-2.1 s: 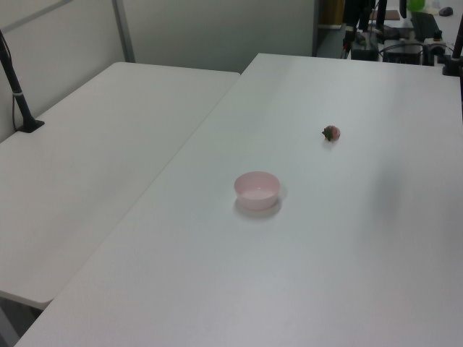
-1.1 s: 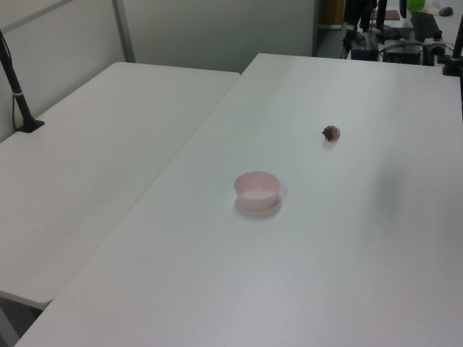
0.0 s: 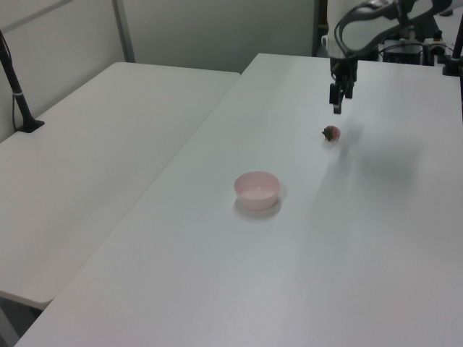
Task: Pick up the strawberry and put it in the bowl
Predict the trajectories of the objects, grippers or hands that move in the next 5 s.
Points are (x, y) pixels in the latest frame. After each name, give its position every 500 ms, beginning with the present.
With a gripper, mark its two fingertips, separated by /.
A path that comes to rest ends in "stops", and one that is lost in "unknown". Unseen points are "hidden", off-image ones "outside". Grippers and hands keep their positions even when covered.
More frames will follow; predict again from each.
red strawberry: (331, 133) (331, 133) (331, 133) (331, 132) (304, 119) (297, 112) stops
gripper: (348, 100)/(338, 114) (341, 119)/(329, 133) (339, 123)/(326, 136) (338, 127)/(327, 139) (336, 130)/(327, 138) (331, 121)/(320, 130) (325, 97)/(303, 103) (310, 96)/(287, 97) (312, 102)/(288, 98) (311, 109)/(287, 106) (309, 117)/(286, 114)

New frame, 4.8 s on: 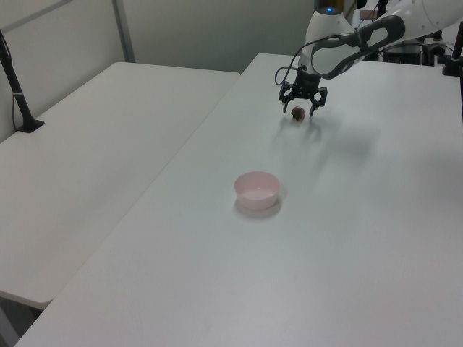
red strawberry: (298, 114) (296, 113) (296, 111) (290, 106) (264, 129) (250, 156) (254, 175) (259, 190) stops
gripper: (310, 115)/(286, 112) (305, 117)/(289, 115) (303, 117)/(291, 115) (297, 109)/(285, 108) (265, 122)/(253, 122) (250, 162)/(238, 165) (254, 175)/(242, 179) (265, 183)/(247, 192) (275, 145)/(249, 155) (328, 71)/(299, 82) (362, 49)/(343, 65)

